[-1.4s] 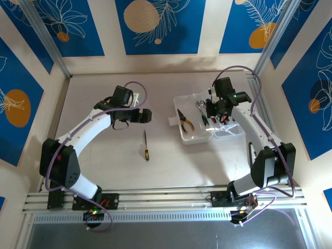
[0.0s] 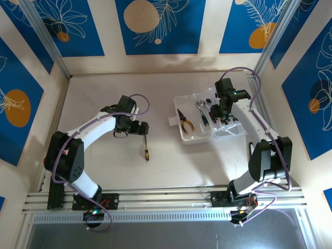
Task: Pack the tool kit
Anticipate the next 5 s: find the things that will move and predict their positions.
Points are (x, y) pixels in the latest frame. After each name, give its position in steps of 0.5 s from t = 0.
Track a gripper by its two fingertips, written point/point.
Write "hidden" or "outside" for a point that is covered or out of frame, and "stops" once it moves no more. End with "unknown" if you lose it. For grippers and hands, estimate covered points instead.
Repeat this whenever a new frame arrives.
black and yellow screwdriver: (146, 147) (145, 146) (144, 146) (147, 143) (152, 139) (160, 127) (168, 112) (171, 106) (173, 105) (193, 101) (228, 98)
robot's left gripper: (128, 130)/(145, 132) (139, 146)/(150, 148) (140, 147)/(147, 148) (146, 148)/(146, 148) (150, 144)/(150, 144) (161, 119)/(161, 119) (171, 107)/(171, 107) (172, 107)/(172, 107) (171, 107)/(171, 107) (152, 107)/(164, 106) (128, 118)/(145, 118)
robot's right gripper: (217, 117)/(230, 114) (207, 114)/(226, 111) (207, 116)/(226, 112) (207, 116)/(226, 112) (205, 115)/(224, 112) (190, 117)/(206, 114) (170, 119)/(181, 115) (170, 114)/(175, 112) (170, 113)/(171, 113) (189, 107)/(189, 107) (232, 104)/(232, 104)

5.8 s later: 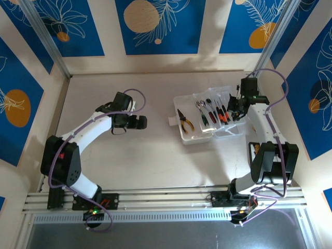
black and yellow screwdriver: (236, 103) (232, 105) (231, 106) (231, 106) (231, 106) (231, 106) (231, 106) (230, 105) (230, 104) (230, 104) (226, 102)
robot's left gripper: (126, 124)/(143, 124) (126, 124)/(143, 125) (127, 124)/(144, 125) (127, 125)/(144, 126) (128, 125)/(145, 126) (137, 122)/(153, 123) (141, 120)/(156, 121) (142, 120)/(157, 121) (142, 120)/(157, 121) (142, 120)/(157, 121) (144, 121)/(159, 122)
robot's right gripper: (235, 107)/(235, 107) (234, 108)/(235, 108) (234, 107)/(234, 107) (231, 108)/(236, 108) (232, 104)/(252, 110) (244, 124)/(255, 138) (245, 135)/(247, 139) (241, 135)/(243, 138) (239, 130)/(243, 135) (238, 131)/(241, 136) (238, 130)/(238, 130)

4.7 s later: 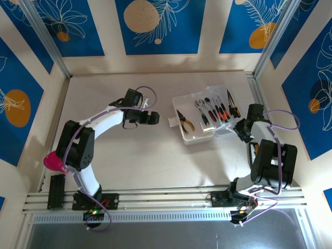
black and yellow screwdriver: (230, 104) (224, 101) (211, 101) (203, 101) hidden hidden hidden hidden hidden hidden hidden
clear plastic toolbox with hinged lid: (208, 114) (202, 113) (199, 112) (195, 113) (190, 115) stops
robot's left gripper: (142, 120)/(157, 121) (149, 123)/(163, 123) (154, 119)/(169, 120) (155, 119)/(169, 120) (155, 119)/(169, 120) (145, 120)/(160, 121) (153, 125)/(166, 129) (163, 131)/(173, 133) (168, 128)/(175, 129) (168, 124)/(175, 126) (168, 124)/(175, 125)
robot's right gripper: (237, 131)/(240, 135) (236, 128)/(236, 128) (235, 122)/(235, 122) (219, 120)/(219, 120) (195, 129)/(196, 129) (195, 112)/(215, 115) (193, 108)/(208, 111) (189, 109)/(203, 112) stops

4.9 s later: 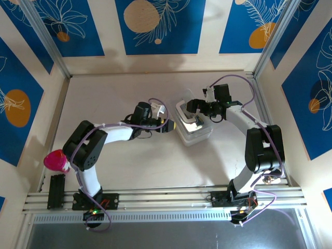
robot's left gripper: (168, 124)/(175, 125) (169, 122)/(176, 124) (169, 122)/(176, 124) (171, 121)/(177, 122) (171, 121)/(177, 122) (170, 124)/(177, 125) (170, 125)/(176, 125) (166, 129)/(171, 129) (166, 128)/(169, 128) (165, 127)/(167, 127) (165, 124)/(170, 124)

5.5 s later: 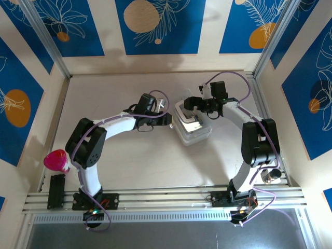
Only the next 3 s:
robot's left gripper: (167, 121)/(172, 121) (170, 120)/(175, 119) (171, 121)/(175, 120) (171, 121)/(175, 121) (171, 121)/(175, 121) (139, 99)/(155, 101) (94, 119)/(112, 117)
robot's right gripper: (185, 106)/(198, 107) (185, 106)/(198, 107) (184, 106)/(197, 107) (183, 104)/(196, 106) (183, 101)/(195, 103) (196, 97)/(210, 99) (216, 118)/(233, 121)

